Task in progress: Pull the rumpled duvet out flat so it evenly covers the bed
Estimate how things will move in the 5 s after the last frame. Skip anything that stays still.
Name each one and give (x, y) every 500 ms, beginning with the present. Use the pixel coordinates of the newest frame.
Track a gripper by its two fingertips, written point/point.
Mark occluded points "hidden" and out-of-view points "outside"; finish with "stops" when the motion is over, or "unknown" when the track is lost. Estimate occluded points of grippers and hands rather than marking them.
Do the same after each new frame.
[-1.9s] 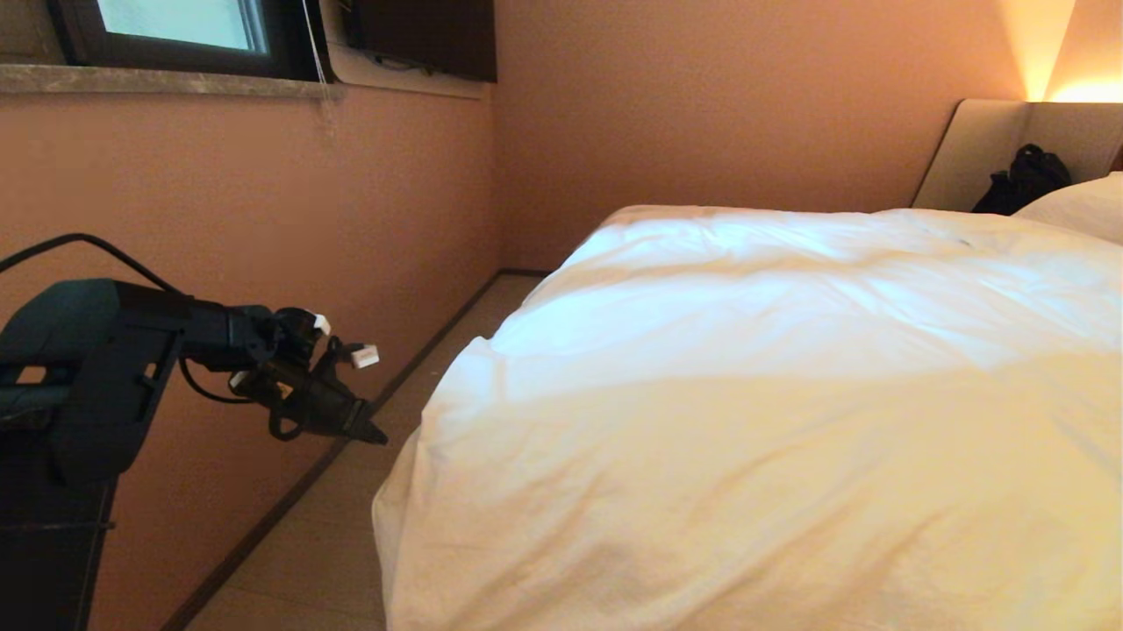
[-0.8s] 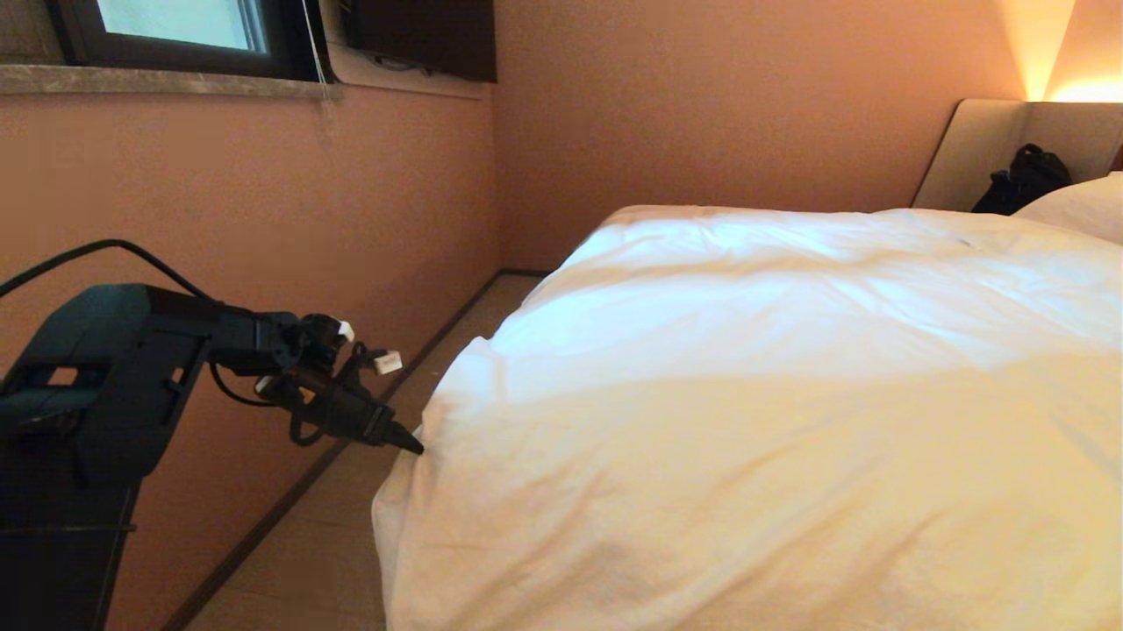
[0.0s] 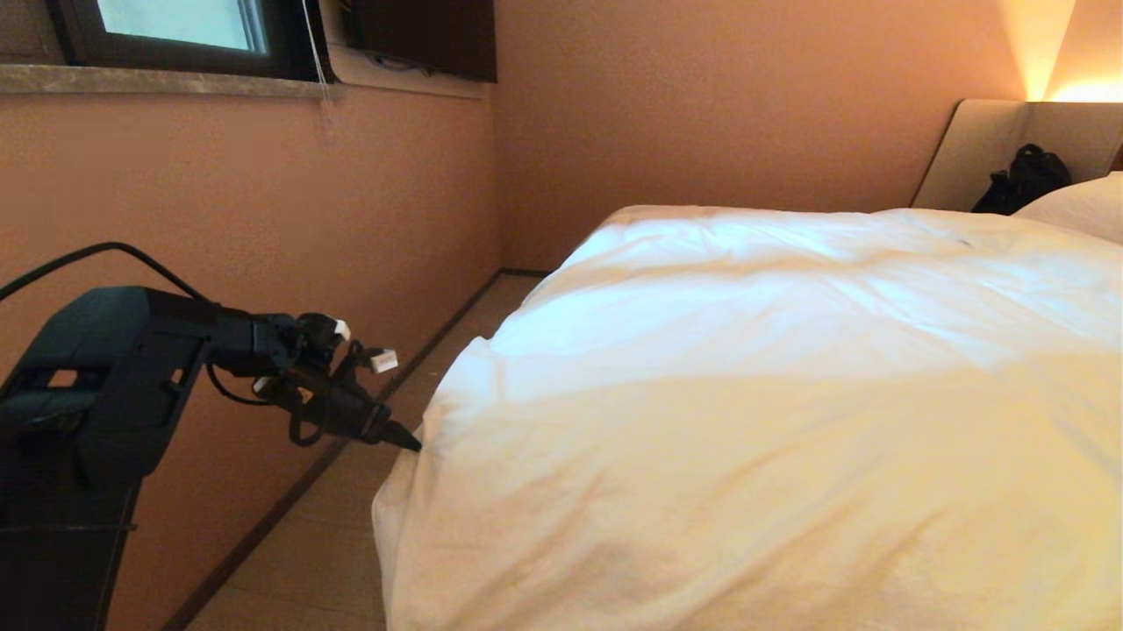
robot's left gripper: (378, 442)/(421, 451) (368, 437)/(413, 447) (381, 438)/(425, 449) (397, 444)/(440, 457) (401, 446)/(444, 460) (401, 446)/(444, 460) (416, 450)/(428, 453) (420, 451)/(421, 452) (391, 444)/(393, 444) (360, 439)/(361, 439) (366, 440)/(381, 442)

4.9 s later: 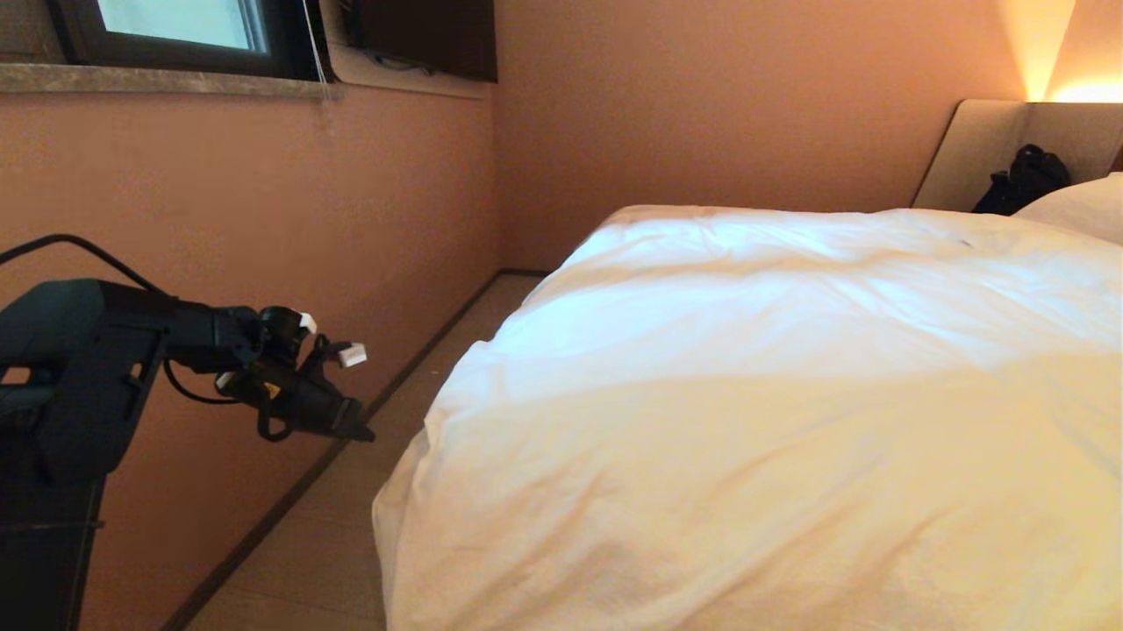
robot's left gripper: (365, 440)/(376, 441) (367, 440)/(398, 446) (377, 440)/(414, 450) (382, 440)/(422, 453) (394, 440)/(434, 457) (395, 440)/(435, 460) (394, 442)/(435, 462) (408, 444)/(429, 454) (429, 445)/(430, 445) (432, 442)/(433, 442) (430, 441)/(440, 445)

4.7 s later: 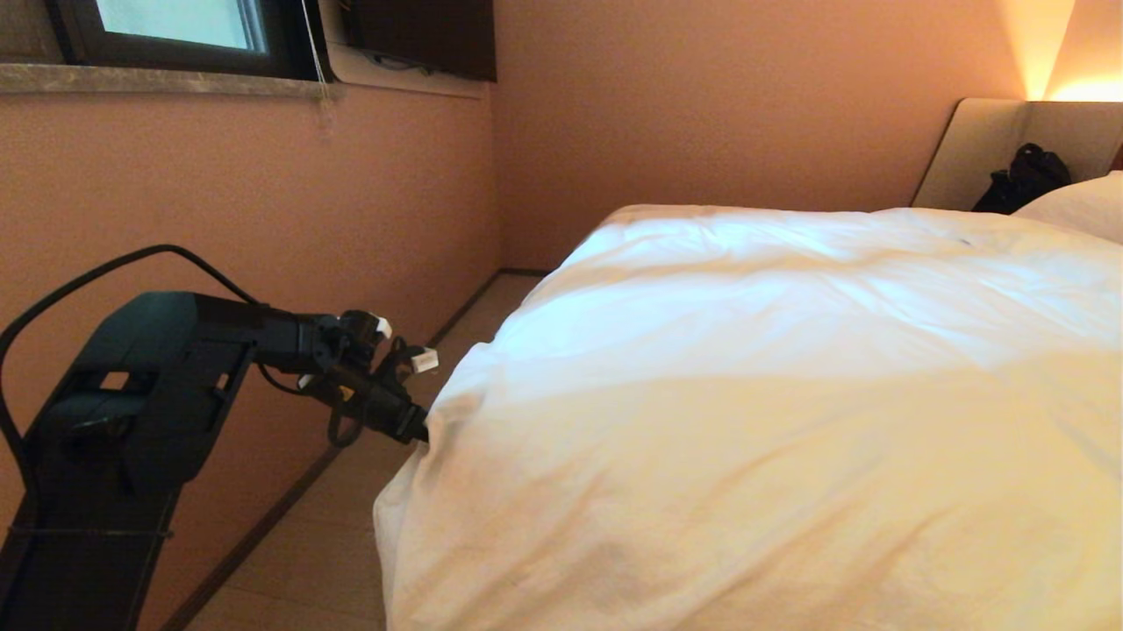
robot's left gripper: (432, 442)/(433, 442) (426, 439)/(447, 449) (428, 441)/(458, 459) (425, 445)/(460, 469) (432, 442)/(467, 466) (444, 445)/(460, 456) (449, 452)/(450, 452) (393, 443)/(394, 443) (361, 445)/(362, 446) (300, 444)/(302, 444) (303, 534)/(305, 534)

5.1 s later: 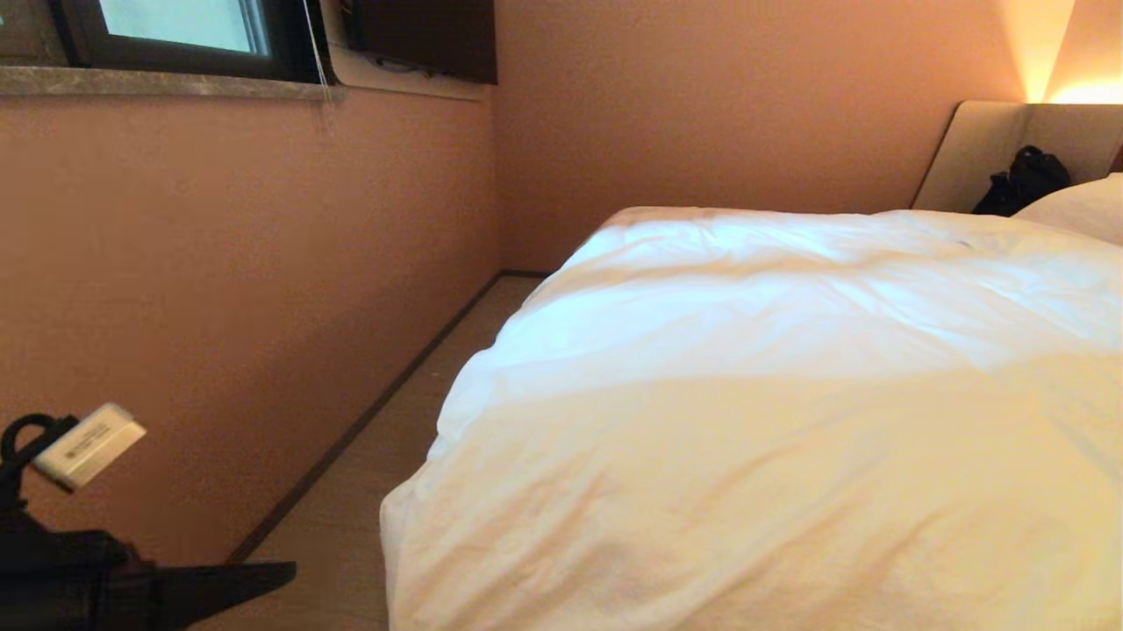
robot's left gripper: (292, 569)/(294, 569) outside outside outside outside outside outside outside stops

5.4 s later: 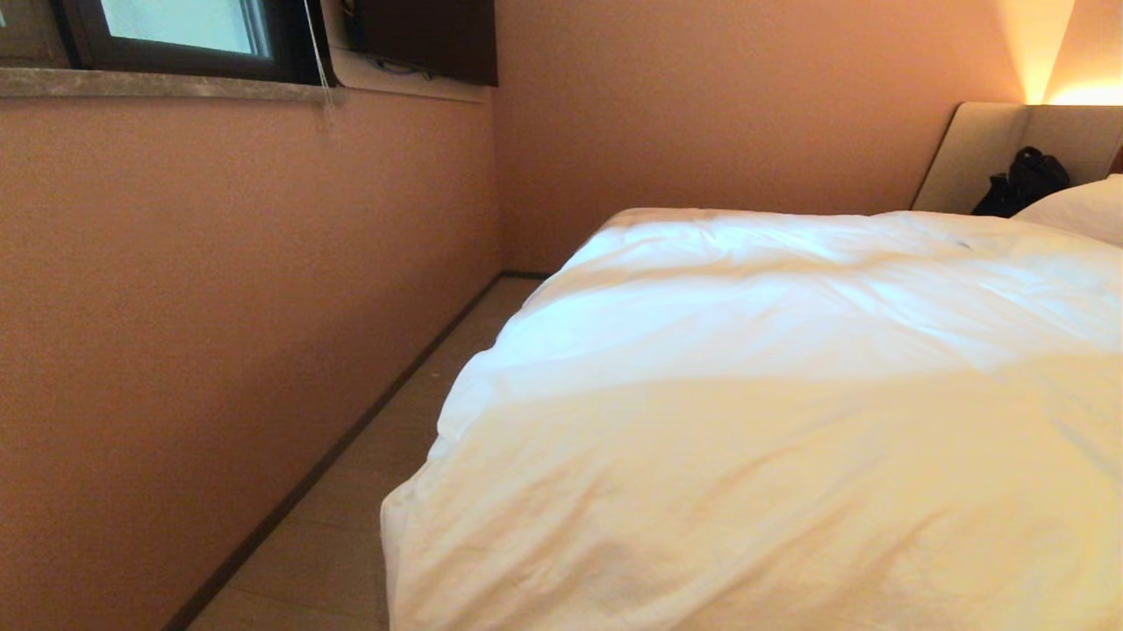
white duvet: (784, 433) (784, 433) (784, 433) (784, 433) (784, 433) (788, 429) (791, 427) (790, 426) (773, 427) (746, 430) (718, 432)

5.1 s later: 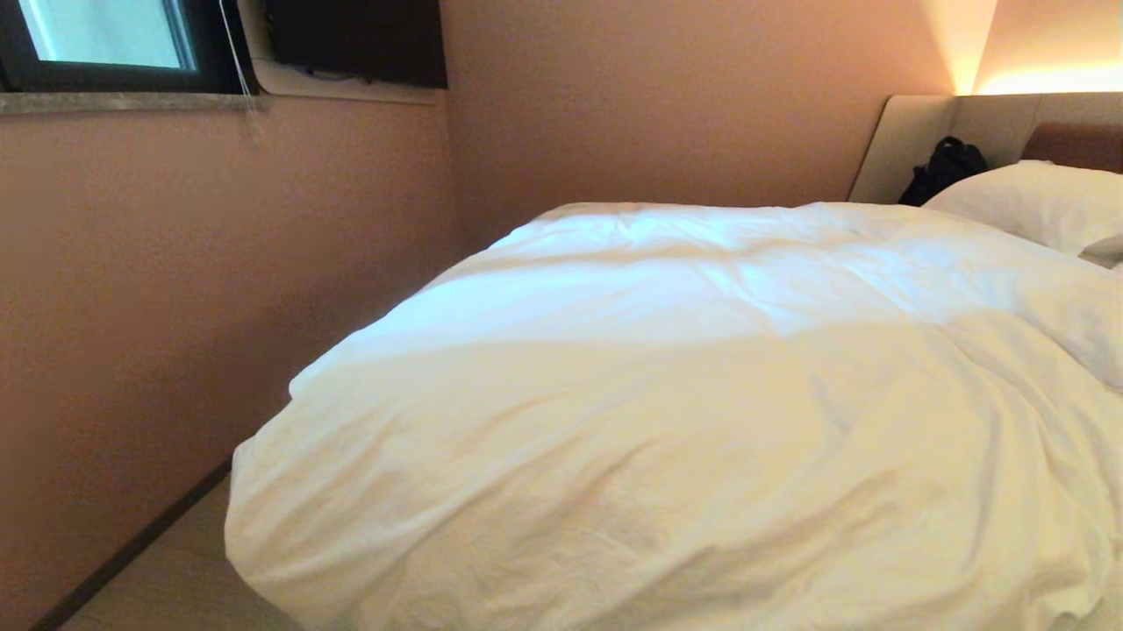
white duvet: (711, 433) (679, 435) (653, 436) (640, 436) (633, 436) (633, 436) (635, 435) (634, 433) (626, 433) (617, 433) (597, 435)

